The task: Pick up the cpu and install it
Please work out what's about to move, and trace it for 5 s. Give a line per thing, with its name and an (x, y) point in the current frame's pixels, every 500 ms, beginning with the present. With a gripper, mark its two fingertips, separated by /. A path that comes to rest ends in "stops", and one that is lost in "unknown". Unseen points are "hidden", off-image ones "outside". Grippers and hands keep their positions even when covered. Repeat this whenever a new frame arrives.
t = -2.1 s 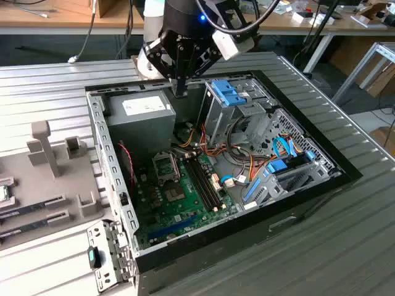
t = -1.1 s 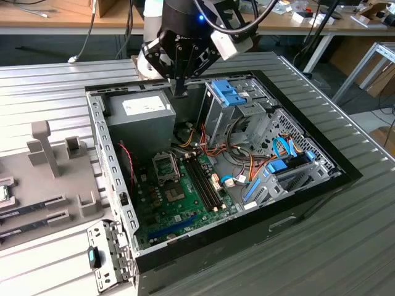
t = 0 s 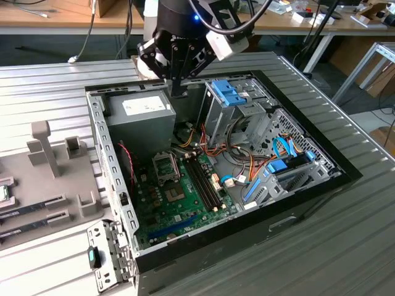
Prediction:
gripper: (173, 94)/(173, 94) (172, 94)/(172, 94) (169, 94)/(169, 94) (167, 94)/(167, 94) (164, 95)/(164, 95) (162, 95)/(161, 95) (158, 95)/(158, 95) (155, 96)/(155, 96) (151, 96)/(150, 96) (147, 97)/(146, 97) (143, 97)/(143, 97)

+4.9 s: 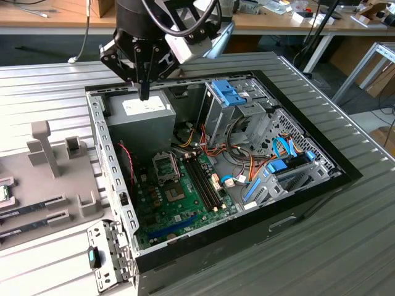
gripper: (144, 97)/(143, 97) (140, 98)/(140, 98) (136, 98)/(136, 98) (132, 99)/(132, 99) (129, 99)/(128, 99) (124, 100)/(123, 100) (119, 100)/(119, 100) (115, 101)/(115, 101) (110, 101)/(110, 101) (107, 102)/(107, 102) (104, 102)/(104, 102)

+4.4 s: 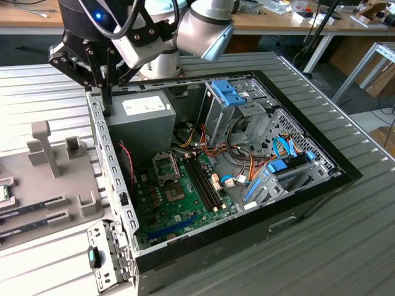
gripper: (108, 102)/(107, 102) (105, 102)/(105, 102) (102, 102)/(101, 102) (98, 103)/(98, 103) (93, 103)/(93, 104) (89, 104)/(88, 104) (85, 105)/(84, 105) (80, 105)/(80, 105) (74, 106)/(74, 106) (70, 106)/(70, 106) (65, 107)/(64, 107)

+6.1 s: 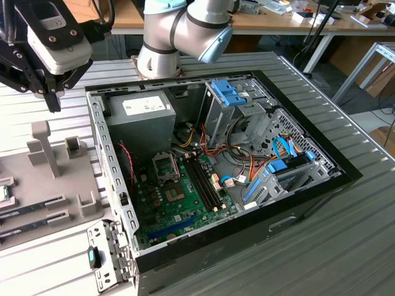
gripper: (55, 108)/(55, 108) (51, 109)/(50, 109) (46, 109)/(45, 110) (42, 110)/(41, 110) (36, 111)/(36, 111) (32, 111)/(32, 111) (27, 112)/(27, 112) (23, 112)/(22, 112) (18, 113)/(18, 113) (12, 114)/(12, 114) (5, 115)/(5, 115)

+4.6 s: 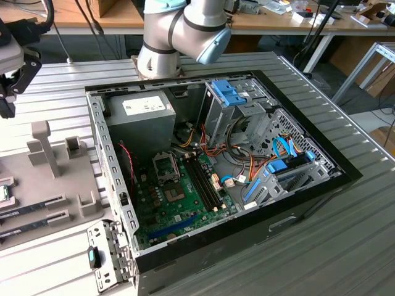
gripper: (11, 114)/(11, 114) (4, 115)/(3, 115) outside outside outside outside outside outside outside outside outside

